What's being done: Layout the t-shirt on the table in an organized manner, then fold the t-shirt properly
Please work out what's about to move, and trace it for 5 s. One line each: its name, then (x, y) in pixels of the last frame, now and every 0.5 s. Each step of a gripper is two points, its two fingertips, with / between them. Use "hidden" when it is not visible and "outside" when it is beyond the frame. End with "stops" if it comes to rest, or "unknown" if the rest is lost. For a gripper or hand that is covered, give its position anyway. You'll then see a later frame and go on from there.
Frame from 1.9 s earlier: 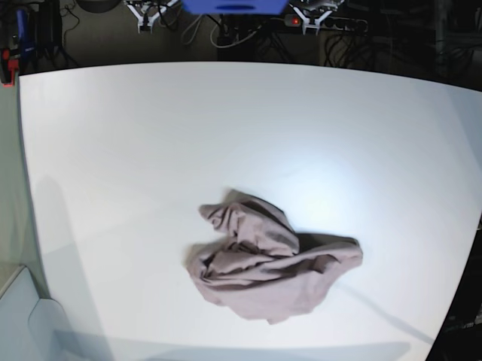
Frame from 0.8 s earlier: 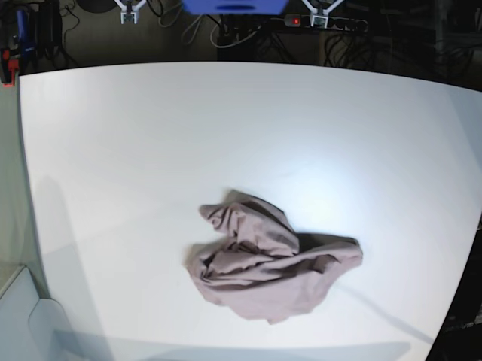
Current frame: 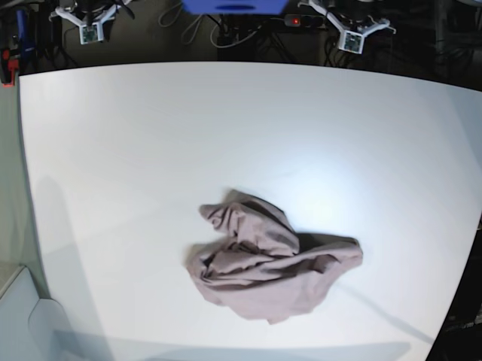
mauve t-shirt: (268, 263) (268, 263) (268, 263) (268, 263) (269, 264) (267, 267) (242, 229) (240, 225) (239, 224) (238, 224) (244, 219)
robot's left gripper: (332, 47)/(331, 47) (332, 82)/(331, 82) (381, 136)/(381, 136) (412, 133)/(395, 136) (435, 123)/(408, 126) (434, 123)/(408, 125) (432, 129)/(406, 131) (353, 161)/(327, 160) (331, 173)/(306, 173) (302, 170)/(294, 170) (373, 199)/(371, 199)
robot's right gripper: (106, 41)/(105, 41) (104, 107)/(103, 107) (191, 178)/(189, 179) (247, 226)/(225, 230) (257, 208)/(235, 213) (231, 224)/(230, 225) (156, 240)/(154, 240) (150, 216)/(148, 216) (148, 208)/(147, 208) (147, 206)/(145, 206) (109, 212)/(108, 212)

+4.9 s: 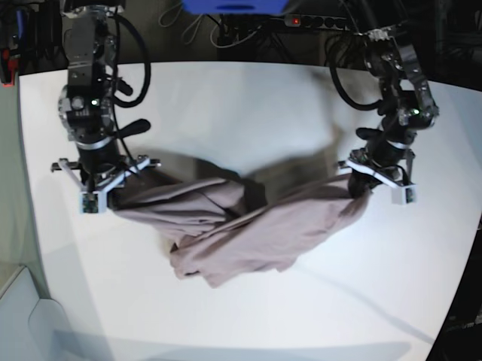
mauve t-shirt: (242, 224) (255, 200) (265, 192) (265, 203) (263, 207) (265, 205) (265, 205) (265, 205) (275, 192) (280, 172) (273, 151)
robot's left gripper: (353, 194)/(351, 194) (428, 201)/(426, 202) (429, 190)/(428, 191) (435, 189)/(434, 190) (412, 214)/(411, 215) (432, 188)/(410, 201) (344, 156)/(320, 166) (325, 164)/(319, 167) (335, 163)/(333, 163) (349, 88)/(348, 87) (317, 53)/(316, 53)
robot's right gripper: (119, 207)/(117, 207) (75, 236)/(74, 236) (69, 251)/(68, 251) (84, 251)/(83, 251) (90, 252)/(89, 252) (91, 237)/(90, 237) (102, 231)/(101, 231) (102, 228)/(101, 228) (103, 227)/(102, 227) (105, 226)/(104, 226) (113, 205)/(112, 205)

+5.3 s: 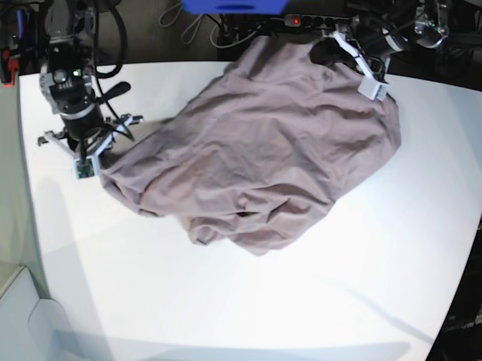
mauve t-shirt: (265, 147) (260, 146) (255, 145) (253, 146) (253, 146) (253, 146) (249, 147) (239, 153) (228, 160) stops
robot's left gripper: (316, 60)/(315, 59) (326, 67)/(325, 67) (358, 83)/(338, 79) (393, 147)/(376, 151) (369, 152)/(349, 157) (372, 141)/(353, 147) (373, 143)/(355, 149) (374, 144)/(357, 151) (374, 144)/(357, 151) (374, 144)/(357, 151) (378, 144)/(361, 150)
robot's right gripper: (104, 167)/(103, 167) (86, 137)/(82, 138) (80, 141)/(60, 146) (95, 208)/(73, 214) (173, 238)/(156, 245) (200, 236)/(183, 243) (185, 231)/(183, 232) (166, 286)/(164, 287) (134, 302)/(133, 301) (144, 280)/(128, 280) (123, 243)/(108, 243)

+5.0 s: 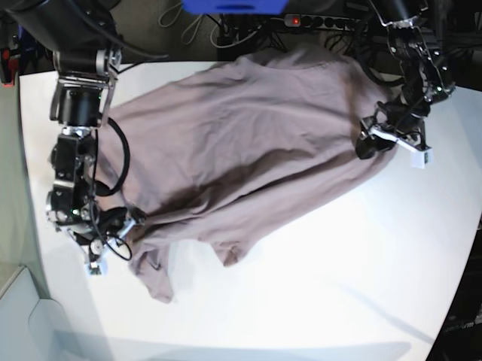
mauve t-shirt: (228, 157) (228, 157) (228, 157) (227, 155) (210, 147) (199, 143) (198, 143) (188, 140) (176, 136) stops
robot's left gripper: (378, 144)/(361, 150) (379, 144)/(362, 150) (379, 144)/(362, 150) (379, 144)/(362, 150) (378, 145)/(361, 151) (368, 151)/(351, 157) (371, 150)/(352, 154) (370, 153)/(353, 158) (368, 170)/(351, 175) (334, 187)/(312, 191) (314, 180)/(287, 175)
robot's right gripper: (123, 243)/(108, 243) (86, 210)/(85, 210) (75, 225)/(74, 225) (105, 196)/(105, 195) (53, 159)/(52, 159) (36, 159)/(35, 159) (94, 183)/(93, 183) (69, 157)/(69, 157) (61, 176)/(60, 176) (89, 173)/(88, 173) (89, 173)/(88, 173)

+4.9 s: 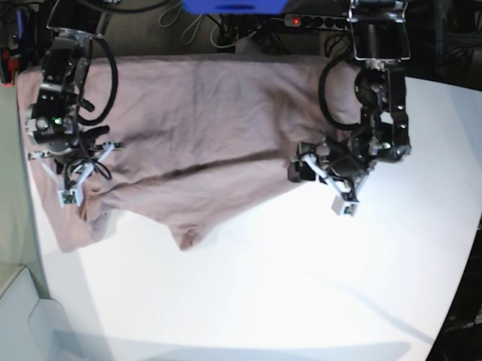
mauve t-shirt: (176, 136) (176, 136) (178, 136) (214, 138) (223, 138) (222, 139) (203, 140) (175, 137) (167, 138) (169, 136) (170, 135)
robot's left gripper: (319, 181)/(293, 177) (306, 179)/(279, 172) (296, 169)/(295, 169) (360, 176)/(359, 176) (369, 162)/(368, 162) (364, 179)/(363, 179) (276, 190)/(275, 189) (195, 116)/(194, 115) (183, 116)/(180, 113) (233, 167)/(191, 135) (262, 210)/(220, 195)
robot's right gripper: (89, 173)/(88, 173) (89, 173)/(88, 173) (89, 172)/(88, 173) (95, 173)/(94, 173) (136, 205)/(135, 205) (117, 185)/(116, 185) (104, 183)/(103, 183) (106, 184)/(105, 184) (109, 184)/(108, 184) stops

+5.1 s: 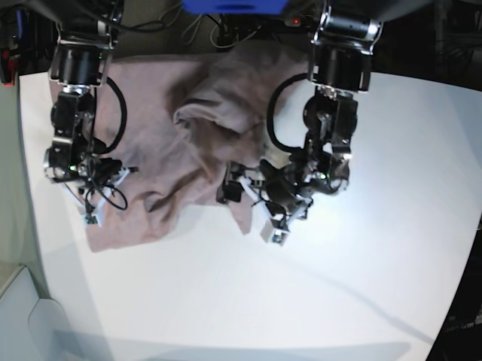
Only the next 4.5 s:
mauve t-shirt: (170, 135) (171, 135) (182, 139) (201, 145) (221, 152) (228, 154) (228, 154) (229, 154) (229, 154) (233, 155)
robot's left gripper: (262, 210)/(221, 196) (245, 200)/(232, 196) (247, 220)/(245, 219) (309, 293)/(308, 292) (324, 279)/(323, 279) (347, 250)/(332, 247) (374, 219)/(340, 219) (347, 188)/(313, 193) (335, 186)/(323, 189) (345, 191)/(344, 191)
robot's right gripper: (110, 185)/(110, 185) (110, 185)/(110, 185) (111, 186)/(110, 187) (111, 187)/(111, 187) (117, 187)/(116, 187) (117, 187)/(117, 187) (118, 186)/(117, 186) (125, 187)/(124, 187) stops

